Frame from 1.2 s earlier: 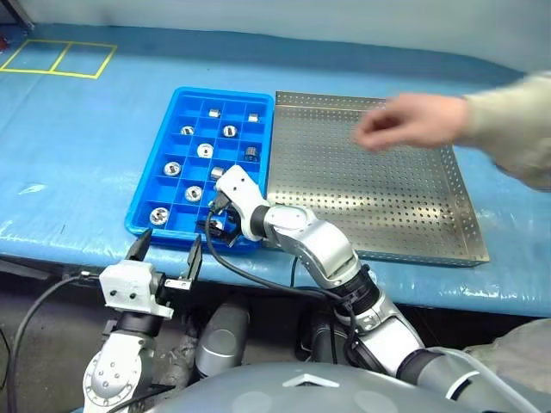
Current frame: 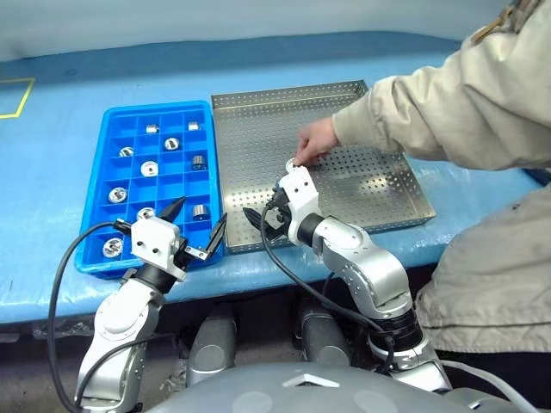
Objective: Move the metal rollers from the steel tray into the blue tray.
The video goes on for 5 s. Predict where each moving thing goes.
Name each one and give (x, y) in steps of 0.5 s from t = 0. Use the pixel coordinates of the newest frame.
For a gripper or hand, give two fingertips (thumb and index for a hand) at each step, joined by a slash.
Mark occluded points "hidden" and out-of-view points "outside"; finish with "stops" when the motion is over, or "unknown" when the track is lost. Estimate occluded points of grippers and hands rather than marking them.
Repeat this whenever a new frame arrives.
shiny metal roller: (294, 166) (298, 163) (294, 163) (292, 163) (293, 163) (295, 163) (280, 159) (227, 170) (202, 173) (212, 171) (209, 174)
left gripper: (184, 197)/(226, 213) (159, 185)/(205, 194) (137, 182)/(184, 180) (136, 180)/(165, 176) (141, 183)/(166, 180) (148, 188)/(172, 186) (137, 190)/(163, 188) (112, 214)/(140, 209) (105, 226)/(133, 220) (114, 220)/(141, 215) (133, 202)/(160, 199)
right gripper: (243, 208)/(280, 188) (253, 199)/(291, 181) (280, 183)/(321, 174) (301, 175)/(329, 170) (297, 171)/(320, 166) (288, 167)/(307, 163) (271, 162)/(289, 158) (220, 176)/(236, 168) (196, 180)/(212, 172) (204, 176)/(221, 168) (212, 167)/(237, 156)
human hand: (294, 163)/(298, 158) (467, 277)/(469, 269) outside outside outside outside outside outside outside outside outside

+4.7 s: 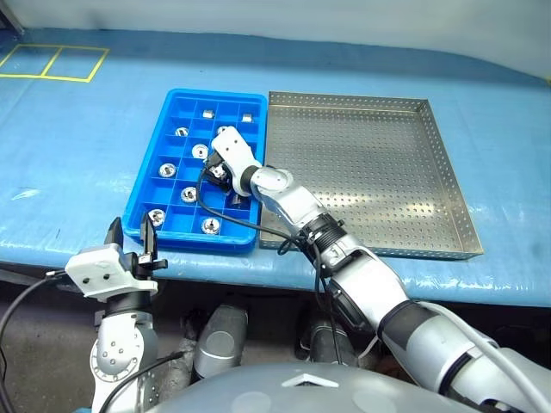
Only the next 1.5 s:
shiny metal roller: (217, 171) (204, 176) (186, 182) (169, 187)
left gripper: (119, 217)/(146, 213) (143, 193)/(170, 189) (145, 182)/(171, 180) (148, 170)/(173, 171)
right gripper: (208, 176)/(226, 168) (214, 161)/(244, 148) (255, 170)/(290, 158) (296, 180)/(335, 168)

